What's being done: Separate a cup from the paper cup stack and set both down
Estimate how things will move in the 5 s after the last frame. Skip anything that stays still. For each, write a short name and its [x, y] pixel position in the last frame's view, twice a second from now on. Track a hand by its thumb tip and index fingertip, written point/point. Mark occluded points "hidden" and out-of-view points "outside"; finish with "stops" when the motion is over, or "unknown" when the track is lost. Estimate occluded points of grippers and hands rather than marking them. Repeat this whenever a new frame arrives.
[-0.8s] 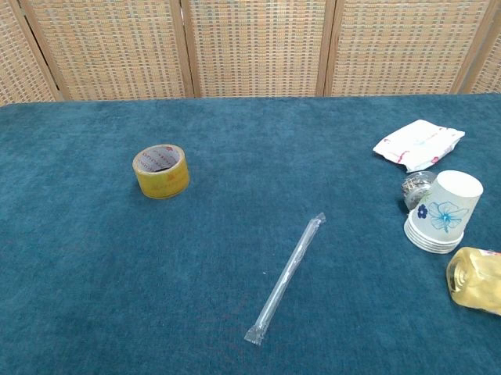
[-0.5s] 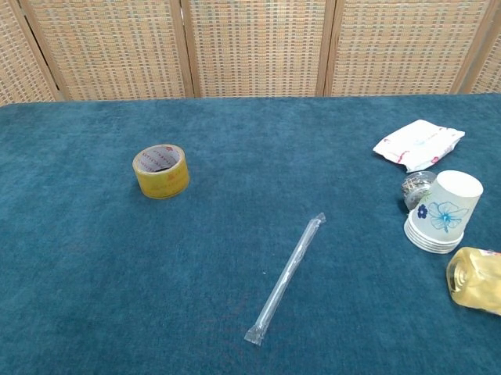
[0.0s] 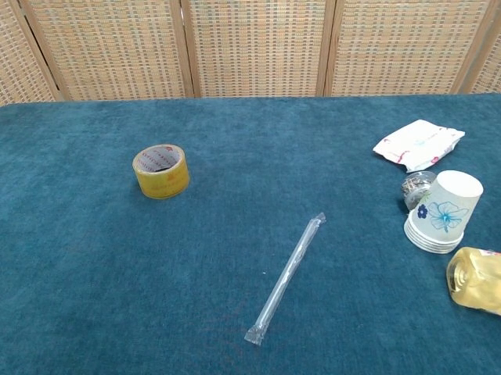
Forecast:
stack of floral paper cups: [443, 211] [443, 211] [443, 211] [443, 211] [444, 207] [421, 164] [363, 109] [298, 64] [240, 15] [240, 32] [242, 42]
single floral paper cup: [441, 216] [441, 216] [441, 216] [441, 216] [441, 212] [418, 169] [358, 114] [293, 70] [234, 20] [234, 37] [237, 46]
left robot hand: outside outside outside outside outside outside outside outside outside [80, 90]/[86, 45] [137, 92]/[146, 64]
right robot hand: outside outside [482, 213]/[440, 158] [475, 214]/[434, 167] [466, 215]/[436, 176] [436, 175]/[418, 137] [376, 118]/[367, 77] [311, 65]/[311, 32] [254, 2]/[261, 0] [250, 22]/[261, 0] [251, 34]/[263, 0]

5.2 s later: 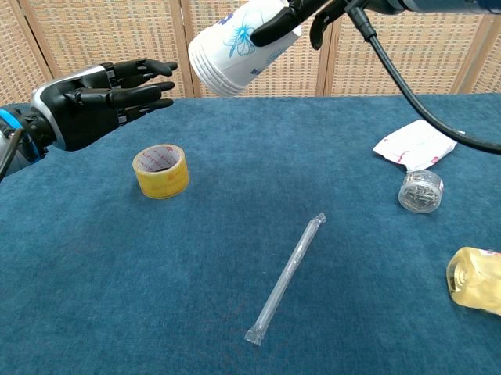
stack of floral paper cups: [243, 45] [251, 48] [254, 54] [257, 59] [260, 63] [263, 62] [272, 58] [307, 54] [372, 79] [426, 135] [435, 175]
single floral paper cup: [238, 50] [246, 53] [248, 59] [252, 64] [254, 67] [257, 67] [245, 71] [201, 84] [148, 102] [120, 145] [99, 196]
left robot hand: [160, 93]/[171, 71] [179, 91]/[185, 73] [204, 92]/[203, 72] [217, 92]/[214, 73] [226, 94]/[222, 77] [228, 93]/[223, 77] [215, 92]/[211, 75] [178, 99]/[174, 80] [130, 114]/[125, 94] [97, 147]/[103, 108] [76, 174]/[103, 105]
right robot hand: [252, 39]/[263, 0] [261, 42]/[269, 0] [263, 49]/[270, 7] [267, 54]/[273, 13] [270, 60]/[274, 17] [274, 60]/[277, 17] [283, 55]/[287, 14] [317, 53]/[319, 14] [382, 82]/[380, 43] [442, 139]/[427, 97] [461, 158]/[438, 112]

